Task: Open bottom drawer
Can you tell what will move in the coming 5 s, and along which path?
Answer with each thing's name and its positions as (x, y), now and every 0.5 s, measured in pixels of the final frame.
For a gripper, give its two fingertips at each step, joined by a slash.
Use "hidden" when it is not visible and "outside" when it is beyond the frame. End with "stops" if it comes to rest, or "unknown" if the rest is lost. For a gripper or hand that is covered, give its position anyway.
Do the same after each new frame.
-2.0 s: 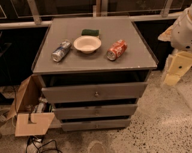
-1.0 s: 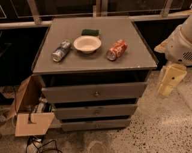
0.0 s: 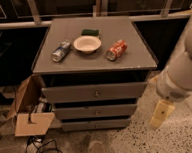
robot gripper: (152, 129)/(149, 81) (145, 140)/(146, 96) (143, 143)/(145, 101) (138, 146)/(142, 109) (135, 147)/(140, 114) (133, 148)/(138, 117) (130, 148)/(137, 120) (129, 151)/(136, 124) (128, 152)/(135, 127) (128, 152)/(135, 127) (127, 148)/(134, 125)

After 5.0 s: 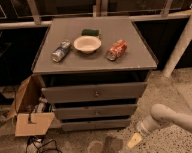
robot gripper: (127, 148)/(134, 125) (125, 146)/(133, 123) (125, 147)/(132, 125) (124, 148)/(131, 125) (121, 148)/(128, 126) (118, 146)/(125, 125) (116, 143)/(122, 121) (115, 143)/(121, 122) (113, 143)/(119, 122) (112, 142)/(118, 122) (111, 139)/(119, 120)

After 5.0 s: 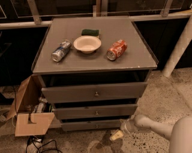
robot gripper: (111, 139)/(119, 120) (110, 139)/(118, 119) (109, 137)/(117, 118) (108, 135)/(116, 117) (107, 136)/(115, 117) (106, 137)/(114, 118) (107, 139)/(114, 119) (108, 138)/(115, 120) (108, 134)/(114, 121) (110, 130)/(114, 122) (111, 129)/(113, 122)

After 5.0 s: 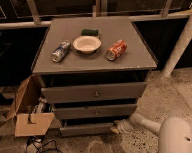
gray wooden drawer: (96, 127) (96, 127) (96, 128) (96, 130) (96, 131) stops
robot gripper: (111, 129)/(113, 122) (110, 129)/(113, 123) (110, 129)/(112, 126) (110, 131)/(111, 129) (110, 135)/(111, 133) (111, 138)/(112, 136) (109, 144)/(112, 137) (110, 148)/(117, 131) (110, 148)/(117, 127) (109, 147)/(117, 127) (110, 149)/(116, 131)

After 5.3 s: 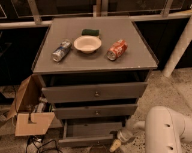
gray wooden drawer: (96, 132) (96, 134) (96, 135) (96, 135) (96, 135) (97, 136) (97, 137) (97, 137) (97, 138) (97, 139) (97, 141)
robot gripper: (111, 151)/(116, 133) (112, 149)/(116, 137) (114, 148)/(116, 141) (114, 148)/(116, 141) (114, 148)/(116, 141) (114, 150)/(116, 144) (114, 151)/(116, 145) (115, 152)/(117, 146) (115, 152)/(117, 147) (117, 152)/(119, 150) (119, 152)/(121, 152)

